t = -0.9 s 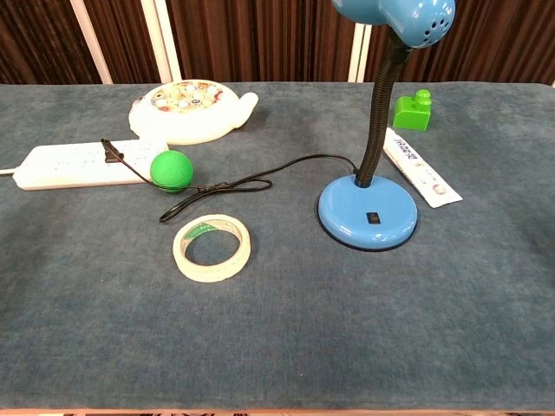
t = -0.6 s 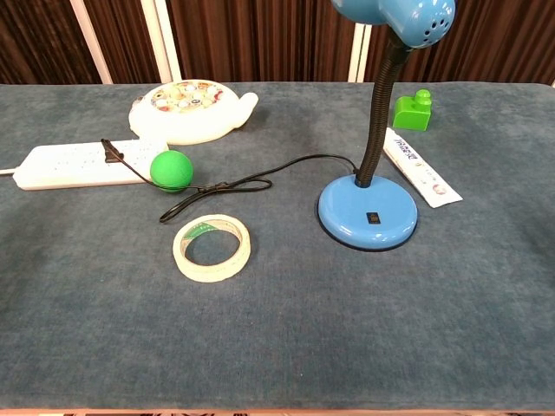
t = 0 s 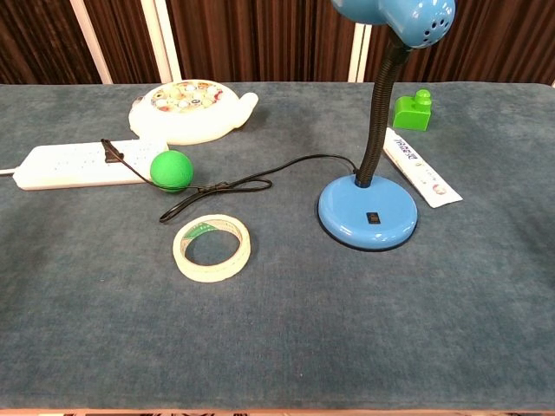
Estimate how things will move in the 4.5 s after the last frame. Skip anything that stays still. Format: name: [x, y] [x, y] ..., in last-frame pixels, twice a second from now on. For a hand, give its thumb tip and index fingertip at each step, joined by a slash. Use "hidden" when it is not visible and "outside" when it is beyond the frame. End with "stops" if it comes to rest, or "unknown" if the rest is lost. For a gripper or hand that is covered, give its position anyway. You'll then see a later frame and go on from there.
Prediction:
five-fingered robot hand: outside outside [492, 243]/[451, 163] [419, 263]/[383, 192] [410, 276]/[374, 207] [408, 285]/[369, 218] [412, 293]/[370, 220] [414, 276]/[377, 211] [518, 211]/[475, 133] outside

